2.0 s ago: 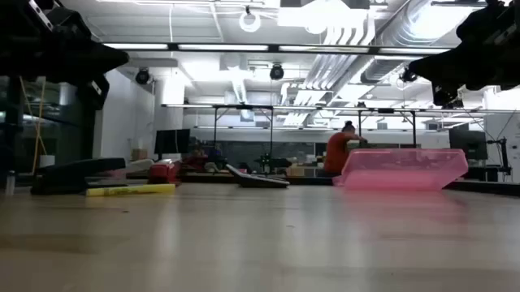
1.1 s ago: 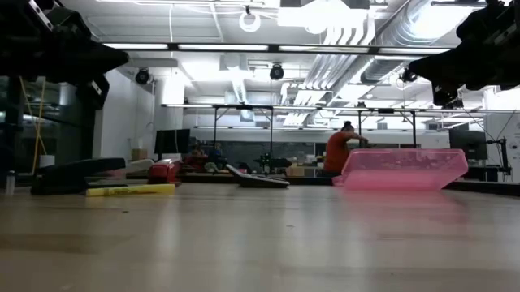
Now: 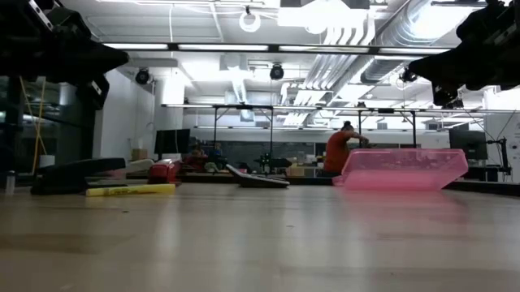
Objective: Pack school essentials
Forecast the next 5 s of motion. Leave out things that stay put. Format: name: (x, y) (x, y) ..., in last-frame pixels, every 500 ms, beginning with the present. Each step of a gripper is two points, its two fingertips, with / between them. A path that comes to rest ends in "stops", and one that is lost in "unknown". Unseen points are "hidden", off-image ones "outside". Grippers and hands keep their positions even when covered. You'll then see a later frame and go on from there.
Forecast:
robot's right gripper: (408, 70)/(408, 70) (408, 70)/(408, 70) (408, 70)/(408, 70) (408, 70)/(408, 70) (408, 70)/(408, 70) (408, 70)/(408, 70) (408, 70)/(408, 70) (408, 70)/(408, 70) (408, 70)/(408, 70) (412, 29)/(412, 29) outside

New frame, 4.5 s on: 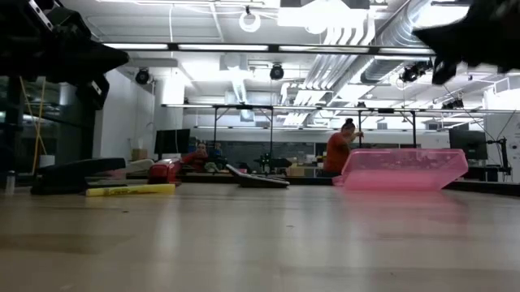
robot's left gripper: (132, 61)/(131, 60) (132, 60)/(132, 60) (124, 0)/(123, 0) outside outside outside outside stops
robot's right gripper: (412, 29)/(412, 29) outside outside outside outside outside outside outside outside outside (499, 146)/(499, 146)

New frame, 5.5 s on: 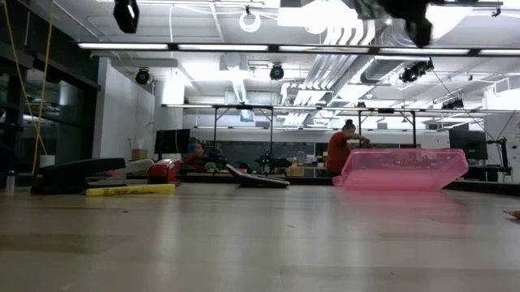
translucent pink pencil case: (401, 170) (401, 170) (401, 170) (401, 170) (401, 170) (404, 170) (407, 171) (411, 175) stops
grey-handled scissors: (370, 10) (337, 10) (342, 21) (366, 63) (385, 112) (393, 145) (396, 166) (399, 183) stops
robot's right gripper: (354, 12)/(354, 12) outside outside (340, 28)/(340, 28) (375, 108)/(375, 108) (378, 150)/(378, 150) (377, 166)/(377, 166) (376, 168)/(377, 168) (360, 133)/(363, 136) (328, 9)/(327, 21) outside

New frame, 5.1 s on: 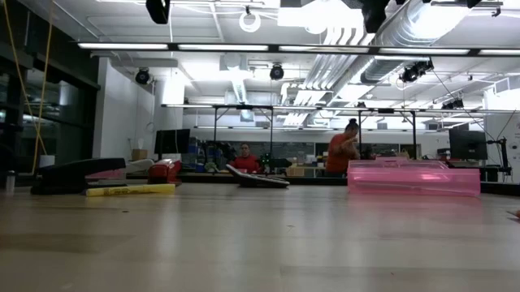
orange pencil: (516, 213) (516, 213) (516, 213) (516, 213) (516, 213) (508, 201) (496, 181) (430, 137) (306, 61) (281, 20) (284, 18)
robot's right gripper: outside outside outside (411, 47)/(409, 65) outside outside outside (374, 107)/(374, 108) (289, 26)/(289, 26) outside outside

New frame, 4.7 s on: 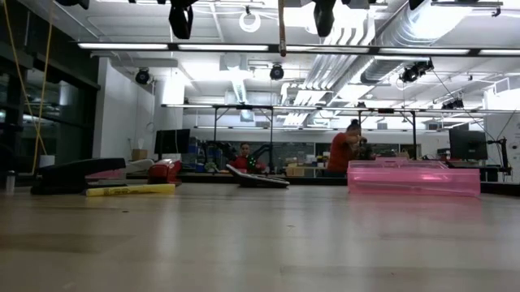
translucent pink pencil case: (413, 178) (413, 178) (413, 178) (413, 178) (413, 178) (413, 178) (420, 178) (427, 178) stops
grey-handled scissors: (400, 187) (400, 187) (400, 187) (400, 187) (400, 187) (400, 187) (410, 187) (419, 187) stops
orange pencil: (281, 20) (285, 16) (288, 19) (338, 60) (388, 101) (408, 137) (420, 152) (436, 166) (447, 181) (445, 191) (445, 191)
robot's right gripper: outside outside outside outside (367, 85)/(367, 85) (383, 123)/(383, 123) (389, 138)/(389, 138) (404, 156)/(404, 156) (394, 146)/(397, 145) (341, 33)/(343, 51) outside/(337, 8)

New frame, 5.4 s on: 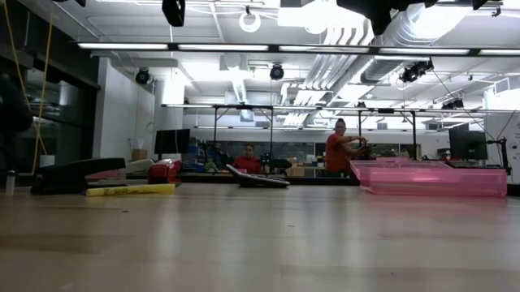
yellow highlighter: (131, 190) (131, 190) (131, 190) (131, 190) (131, 190) (152, 157) (193, 57) hidden hidden hidden (224, 1)
robot's left gripper: outside outside (193, 85)/(203, 74) (154, 170)/(170, 171) (139, 196)/(154, 199) (154, 180)/(156, 180) (220, 25)/(221, 24) outside outside outside outside
robot's right gripper: outside/(338, 3) outside (339, 0)/(339, 0) (340, 4)/(340, 4) (340, 5)/(340, 5) (340, 5)/(340, 5) (341, 6)/(341, 6) outside outside outside (327, 5)/(325, 12)

